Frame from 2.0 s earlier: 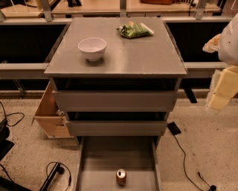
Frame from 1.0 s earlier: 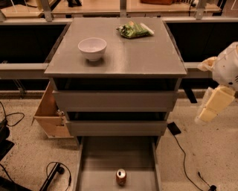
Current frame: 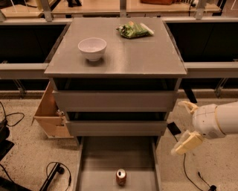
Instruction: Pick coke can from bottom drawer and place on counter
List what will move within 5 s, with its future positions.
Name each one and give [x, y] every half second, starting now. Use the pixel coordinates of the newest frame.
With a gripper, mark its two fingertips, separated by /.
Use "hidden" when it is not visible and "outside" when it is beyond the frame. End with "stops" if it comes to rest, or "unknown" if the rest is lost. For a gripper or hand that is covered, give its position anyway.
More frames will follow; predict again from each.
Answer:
robot gripper with yellow fingers: [178, 104]/[173, 153] [173, 108]/[167, 155] [162, 122]/[153, 163] [154, 133]/[145, 170] [150, 137]/[143, 173] [147, 142]/[141, 176] [145, 146]/[141, 179] [142, 147]/[138, 180] [135, 149]/[133, 181] [130, 154]/[128, 185] [126, 157]/[125, 187]

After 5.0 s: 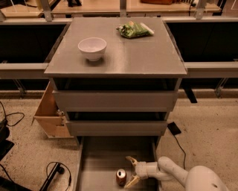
red coke can: [121, 177] [121, 177] [120, 178] [118, 177] [120, 171] [126, 157] [134, 138] [139, 123] [139, 122] [143, 109] [151, 90]
robot gripper with yellow fingers: [126, 157]/[125, 187] [121, 163]/[120, 186] [116, 168]/[116, 184] [114, 168]/[114, 182] [115, 162]/[115, 175] [120, 148]/[121, 161] [128, 128]/[129, 140] [132, 113]/[133, 124] [132, 111]/[132, 122] [134, 97]/[134, 107] [141, 75]/[139, 85]

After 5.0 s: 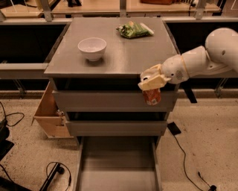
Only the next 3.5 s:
red coke can: [151, 90] [163, 62] [170, 53] [174, 50] [174, 51] [175, 52] [174, 53] [173, 54]
robot gripper with yellow fingers: [141, 75]/[139, 85] [154, 46]/[150, 55] [162, 37]/[158, 45] [169, 34]/[163, 41] [170, 35]/[165, 42] [171, 36]/[166, 43] [172, 37]/[164, 45] [180, 36]/[163, 50]

